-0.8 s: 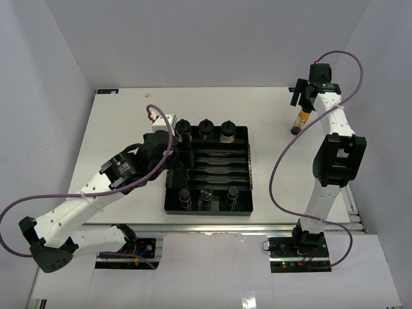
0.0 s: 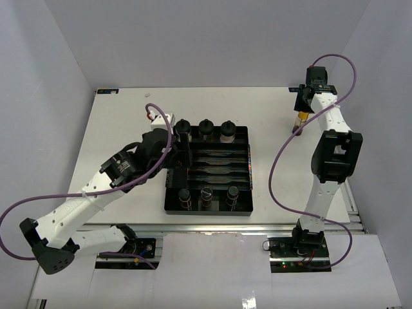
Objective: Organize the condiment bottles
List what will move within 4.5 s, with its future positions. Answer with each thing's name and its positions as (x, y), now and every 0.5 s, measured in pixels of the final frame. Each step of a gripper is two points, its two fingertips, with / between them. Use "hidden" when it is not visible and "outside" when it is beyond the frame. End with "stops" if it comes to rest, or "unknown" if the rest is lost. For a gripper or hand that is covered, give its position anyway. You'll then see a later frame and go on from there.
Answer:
dark sauce bottle with gold top: (301, 121) (262, 109) (211, 129) (178, 148) (178, 154) stops
robot's left gripper: (167, 153)/(190, 154) (160, 141)/(185, 141) (137, 137)/(162, 135) (125, 137)/(149, 134) (125, 138)/(149, 135) (124, 139)/(148, 136) (126, 138)/(150, 135) (136, 133)/(161, 131) (160, 137)/(184, 135) (161, 139)/(184, 137)
robot's right gripper: (299, 110)/(308, 111) (260, 98)/(270, 96) (190, 128)/(198, 123) (167, 146)/(174, 140) (170, 151)/(177, 144) (171, 153)/(178, 147) (169, 157)/(182, 145) (178, 141)/(196, 128) (255, 134)/(278, 132) (264, 140)/(287, 142)

